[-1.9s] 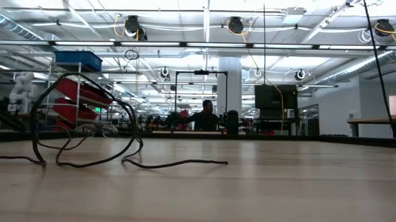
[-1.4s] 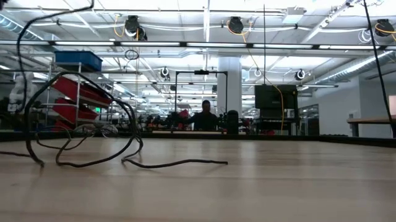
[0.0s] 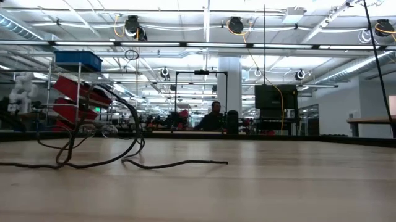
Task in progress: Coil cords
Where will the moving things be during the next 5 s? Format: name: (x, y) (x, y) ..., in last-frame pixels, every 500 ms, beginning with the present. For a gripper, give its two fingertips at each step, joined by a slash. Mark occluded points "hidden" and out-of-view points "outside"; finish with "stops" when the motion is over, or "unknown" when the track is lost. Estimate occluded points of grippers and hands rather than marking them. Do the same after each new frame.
black cord: (92, 137) (97, 133) (103, 130) (108, 126) (109, 127) (110, 128) (111, 129) (110, 129) (110, 129) (112, 127) (111, 126)

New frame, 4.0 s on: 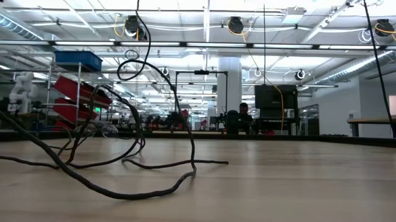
black cord: (110, 129) (112, 127) (111, 126) (119, 131) (119, 132) (118, 136) (127, 142) (131, 142) (133, 141) stops

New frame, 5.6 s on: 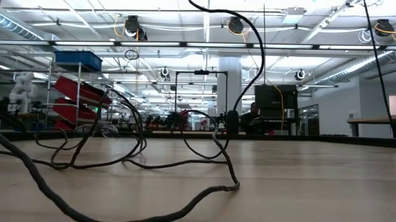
black cord: (134, 141) (134, 141) (135, 142) (134, 142) (133, 142) (132, 142) (131, 142) (131, 142) (130, 142) (128, 140) (122, 132)

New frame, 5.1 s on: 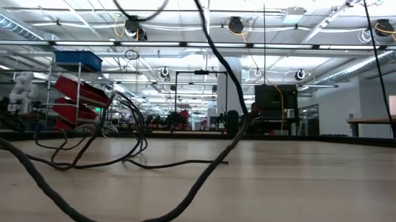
black cord: (121, 131) (108, 137) (106, 140) (112, 140) (116, 139) (115, 139) (115, 139) (115, 139) (114, 139) (113, 138) (108, 136)

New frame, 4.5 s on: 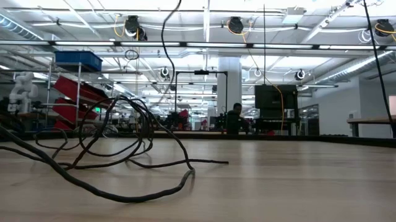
black cord: (113, 138) (108, 136) (114, 137) (117, 138) (120, 139) stops
black round spool: hidden hidden hidden hidden hidden (181, 1) (185, 3) (184, 3) (176, 0) (167, 0) (162, 0)
left gripper: outside outside outside outside outside outside (150, 9)/(149, 12) (150, 2)/(148, 4) outside outside outside

